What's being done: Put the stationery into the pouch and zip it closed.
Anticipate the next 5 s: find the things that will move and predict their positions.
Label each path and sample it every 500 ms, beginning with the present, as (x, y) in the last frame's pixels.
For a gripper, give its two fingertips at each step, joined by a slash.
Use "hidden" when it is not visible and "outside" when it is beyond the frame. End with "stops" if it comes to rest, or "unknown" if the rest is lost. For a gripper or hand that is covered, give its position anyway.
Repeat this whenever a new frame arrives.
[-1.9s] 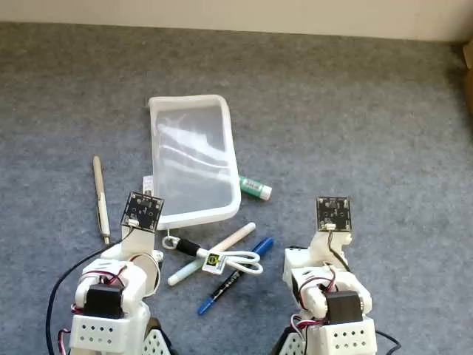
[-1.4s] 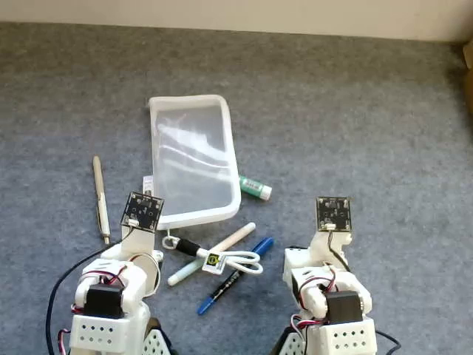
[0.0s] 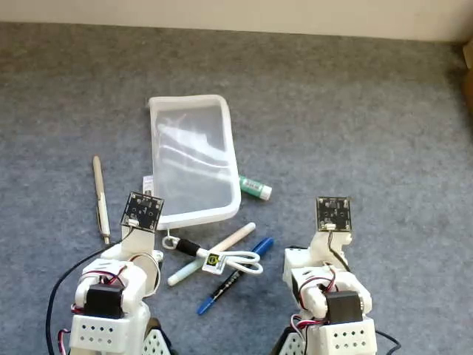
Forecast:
left gripper: (145, 262)/(151, 263) (123, 260)/(129, 260) (112, 261)/(118, 260) (106, 261)/(114, 260) (102, 261)/(112, 259) (94, 261)/(113, 248) (91, 262)/(111, 245) (87, 262)/(109, 241) (86, 263)/(108, 240) (87, 261)/(109, 235) (89, 259)/(110, 227)
right gripper: (302, 257)/(308, 257) (302, 257)/(308, 257) (304, 257)/(310, 257) (293, 240)/(300, 240) (278, 218)/(287, 217) (235, 232)/(254, 221) (216, 241)/(231, 229) (197, 249)/(209, 238) (189, 252)/(197, 243) (184, 242)/(190, 235) (174, 226)/(181, 220)

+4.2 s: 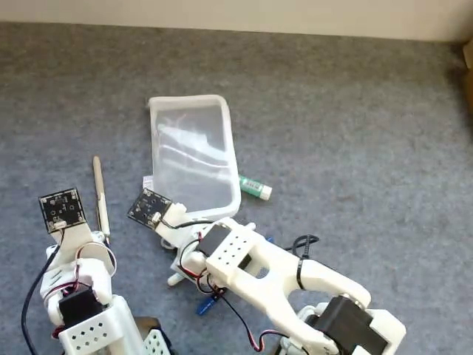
translucent white zipper pouch: (194, 161) (195, 160) (200, 155) (205, 150) (205, 149) (204, 147) (200, 147) (194, 149) (188, 151) stops
left gripper: (86, 263)/(108, 240) (88, 260)/(109, 232) (103, 250)/(130, 223) (135, 234)/(170, 219) (140, 223)/(177, 210) (140, 214)/(176, 202) (141, 211)/(168, 201) (141, 207)/(161, 201) (142, 203)/(153, 200) (142, 201)/(149, 199) (141, 204)/(162, 198)
right gripper: (189, 251)/(195, 244) (180, 235)/(186, 229) (179, 221)/(186, 215) (187, 213)/(193, 207) (187, 214)/(194, 208) (187, 219)/(193, 213) (195, 220)/(201, 214) (218, 205)/(225, 199) (242, 190)/(248, 184) (258, 179)/(264, 172) (248, 188)/(255, 183)

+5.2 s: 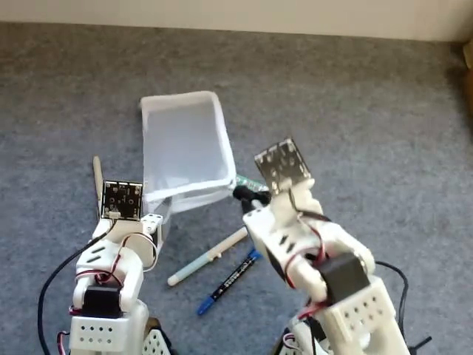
translucent white zipper pouch: (187, 153) (186, 165) (178, 167) (170, 170) (166, 162) (164, 147) (162, 132) (153, 131) (134, 127) (106, 117) (96, 119)
left gripper: (140, 206)/(171, 197) (140, 209)/(171, 210) (131, 206)/(151, 207) (121, 203)/(131, 203) (116, 188)/(123, 188) (115, 165)/(122, 165) (114, 143)/(121, 142) (106, 137)/(114, 136) (88, 138)/(95, 136) (59, 133)/(65, 130) (49, 137)/(56, 133)
right gripper: (240, 197)/(248, 191) (231, 217)/(239, 211) (245, 202)/(263, 197) (259, 186)/(287, 183) (264, 179)/(297, 177) (264, 178)/(297, 176) (263, 177)/(296, 176) (263, 179)/(294, 174) (242, 181)/(270, 168) (226, 189)/(247, 172) (224, 190)/(240, 177)

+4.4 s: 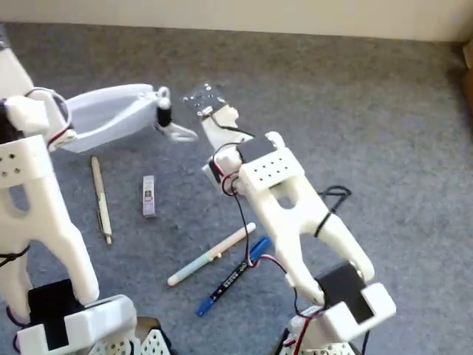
translucent white zipper pouch: (108, 116) (98, 119) (88, 121) (80, 124) (80, 124) (98, 116) (125, 112) (140, 111) (148, 111) (158, 112) (162, 113)
green and white glue stick: hidden hidden hidden (230, 193) (232, 189) (238, 182) hidden hidden (163, 75) (154, 58) (149, 77)
left gripper: (61, 132)/(67, 129) (51, 136)/(58, 133) (42, 139)/(48, 136) (34, 142)/(41, 138) (34, 142)/(41, 138) (48, 134)/(55, 131) (72, 127)/(79, 124) (87, 124)/(95, 123) (96, 124)/(103, 122) (107, 125)/(114, 123) (112, 125)/(119, 124)
right gripper: (226, 189)/(248, 172) (224, 190)/(241, 176) (222, 191)/(235, 180) (220, 192)/(229, 183) (219, 185)/(229, 177) (223, 171)/(234, 164) (225, 145)/(238, 139) (196, 110)/(214, 102) (148, 73)/(173, 62) (129, 46)/(158, 35) (126, 67)/(153, 55)

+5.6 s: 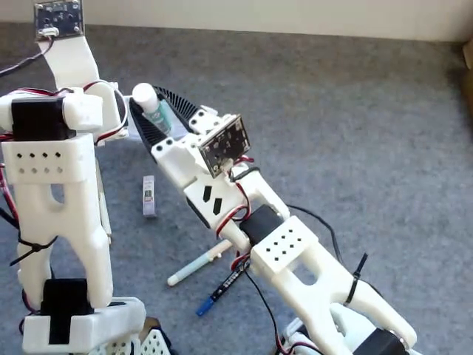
translucent white zipper pouch: (164, 117) (167, 121) (168, 121) (167, 120) (166, 120) (161, 123) (156, 125) (152, 126) stops
blue and black marker: (236, 275) (236, 275) (236, 275) (236, 275) (236, 275) (236, 275) (236, 275) (236, 275) (236, 275) (235, 275) (244, 281)
left gripper: (113, 126)/(120, 124) (115, 126)/(122, 125) (115, 126)/(122, 125) (114, 126)/(122, 124) (113, 126)/(120, 125) (109, 128)/(116, 126) (105, 130)/(112, 128) stops
right gripper: (132, 100)/(154, 87) (135, 109)/(158, 95) (153, 116)/(178, 99) (173, 123)/(201, 103) (193, 136)/(224, 116) (211, 173)/(240, 163) (228, 211)/(257, 211) (245, 237)/(272, 246) (248, 244)/(272, 255) (250, 247)/(267, 255) (250, 243)/(262, 247)

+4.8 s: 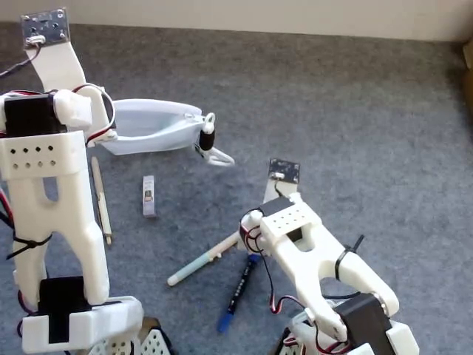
blue and black marker: (243, 283) (245, 278) (246, 255) (225, 212) (200, 169) (178, 133) (163, 99) (157, 77) (149, 77) hidden hidden
right gripper: (251, 246)/(262, 251) (249, 237)/(261, 240) (247, 216)/(260, 217) (225, 175)/(240, 174) (199, 137)/(216, 133) (177, 104)/(195, 99) (164, 73)/(185, 69) (159, 55)/(182, 49) (146, 60)/(167, 52) (149, 84)/(170, 72) (151, 108)/(172, 92)

